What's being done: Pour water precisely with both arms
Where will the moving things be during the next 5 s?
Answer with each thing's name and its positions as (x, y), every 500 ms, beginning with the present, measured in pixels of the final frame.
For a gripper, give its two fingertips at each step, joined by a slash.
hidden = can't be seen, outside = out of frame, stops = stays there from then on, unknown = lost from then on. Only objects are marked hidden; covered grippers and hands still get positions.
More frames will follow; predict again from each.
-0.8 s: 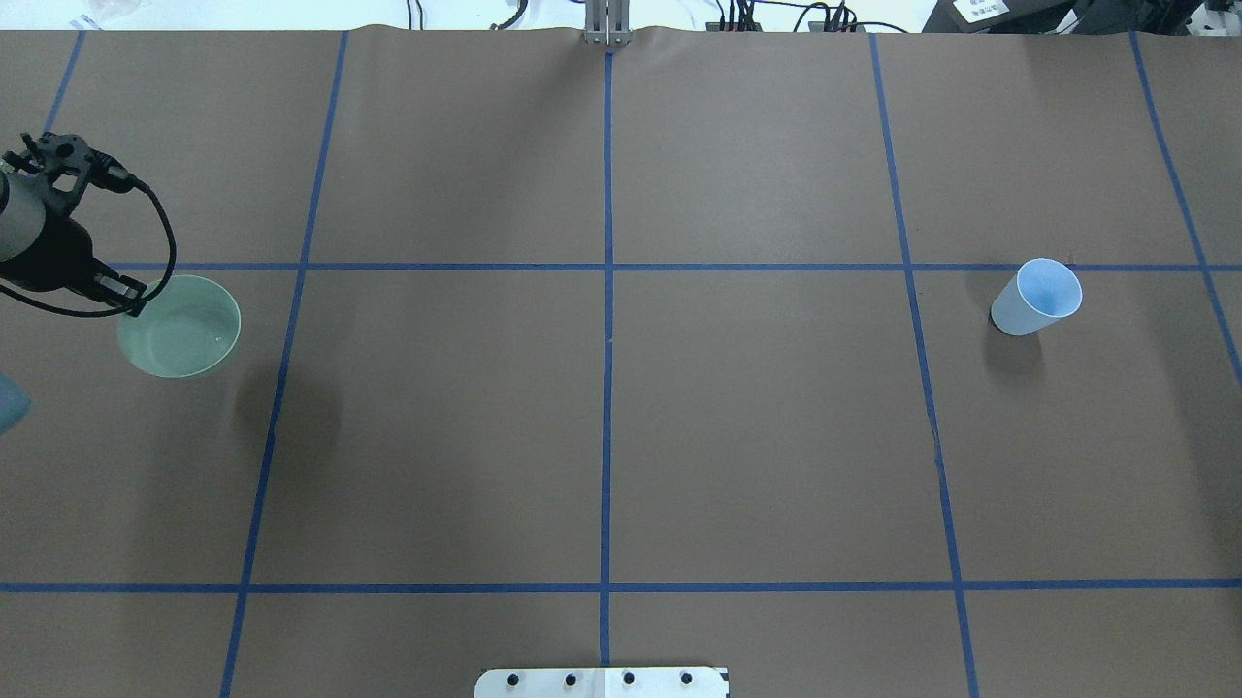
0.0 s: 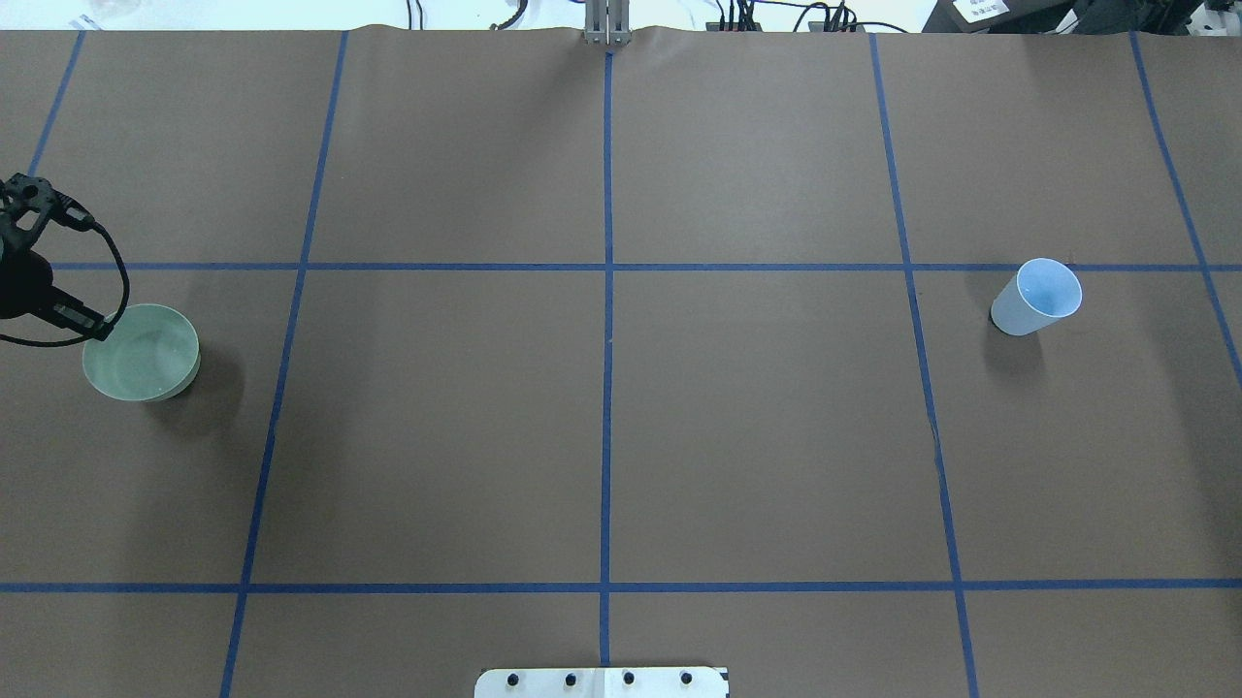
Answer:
robot's left gripper: (102, 332)/(103, 332) (73, 311)/(104, 326) outside/(20, 265) outside outside outside outside outside outside outside outside

